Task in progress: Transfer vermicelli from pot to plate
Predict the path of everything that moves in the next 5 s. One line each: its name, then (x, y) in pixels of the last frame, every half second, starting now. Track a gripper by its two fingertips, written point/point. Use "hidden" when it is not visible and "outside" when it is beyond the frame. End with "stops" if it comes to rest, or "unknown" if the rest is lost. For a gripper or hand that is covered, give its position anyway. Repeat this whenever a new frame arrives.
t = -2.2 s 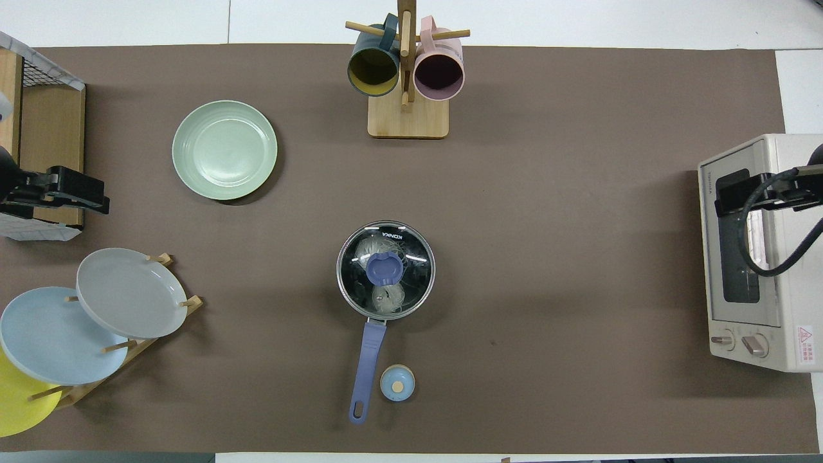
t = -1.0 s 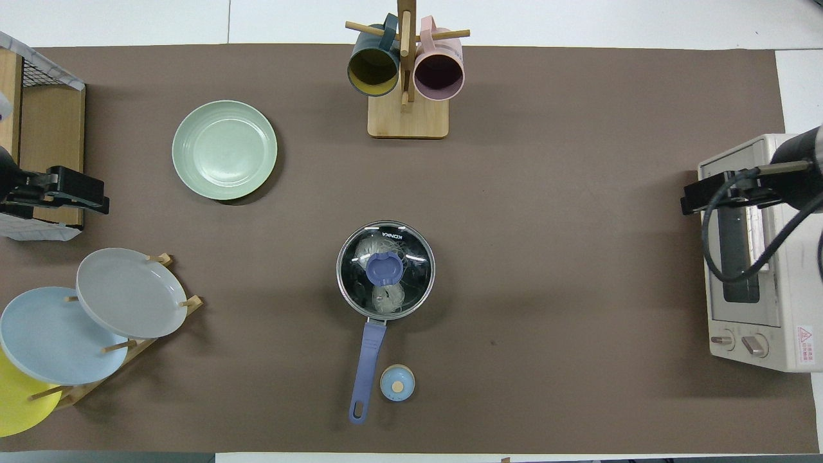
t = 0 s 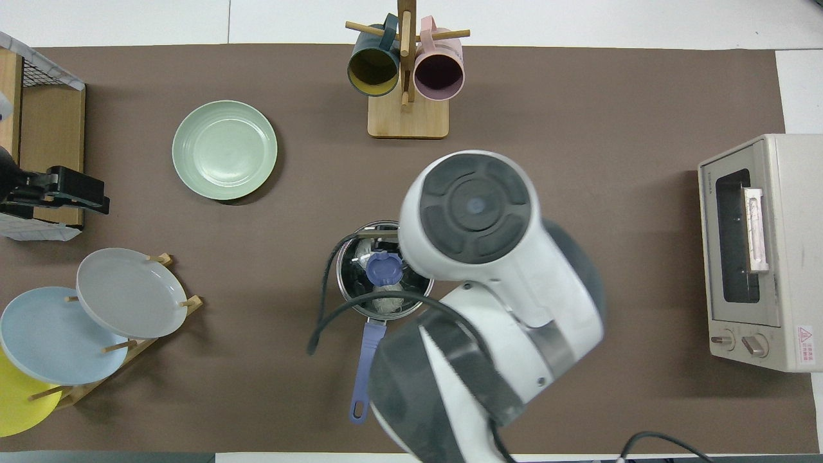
glass lid with blue knob: (386, 269) (386, 269) (386, 269) (386, 269) (386, 269) (386, 269) (386, 269) (402, 256) (477, 211) (550, 200) (593, 208)
robot's left gripper: (99, 204)/(27, 209) (99, 204)/(27, 209) (99, 204)/(27, 209) (99, 204)/(27, 209) (99, 204)/(27, 209) (99, 204)/(27, 209) (98, 204)/(27, 209) (98, 204)/(27, 209) (122, 207)/(50, 209) (317, 250)/(255, 254) (399, 279)/(347, 283)
robot's right gripper: (457, 251)/(395, 247) (406, 277)/(350, 271) (412, 278)/(359, 275) (415, 276)/(363, 276) (419, 273)/(367, 275) (413, 272)/(368, 274) (405, 272)/(369, 273) (417, 257)/(380, 258) (502, 201)/(463, 206) (589, 181)/(553, 190) (623, 202)/(590, 210)

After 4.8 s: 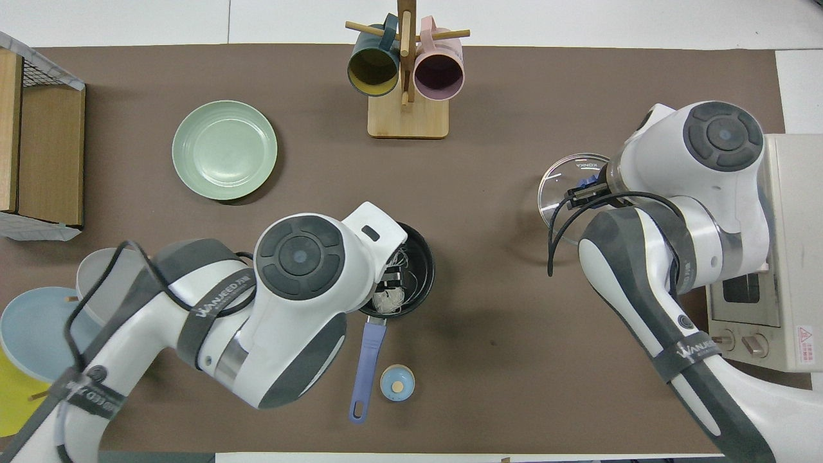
glass lid with blue knob: (586, 202) (601, 216) (603, 221) (598, 226) stops
white vermicelli bundle: (382, 273) (382, 273) (382, 273) (383, 272) (376, 259) (313, 213) (216, 164) (229, 162) stops
robot's left gripper: (388, 279)/(333, 283) (411, 281)/(362, 286) (414, 277)/(367, 282) (405, 278)/(379, 280) (390, 268)/(380, 269) (305, 212)/(294, 215) (204, 164)/(194, 166) (224, 166)/(215, 167) (229, 164)/(220, 165) (219, 152)/(179, 153) (130, 160)/(67, 163)
robot's right gripper: (611, 194)/(577, 203) (626, 212)/(593, 219) (628, 218)/(595, 224) (622, 223)/(590, 228) (620, 226)/(589, 231) (627, 225)/(585, 231) (646, 213)/(596, 220) (708, 206)/(646, 213) (759, 234)/(691, 238) (761, 221)/(693, 225) (767, 221)/(698, 224)

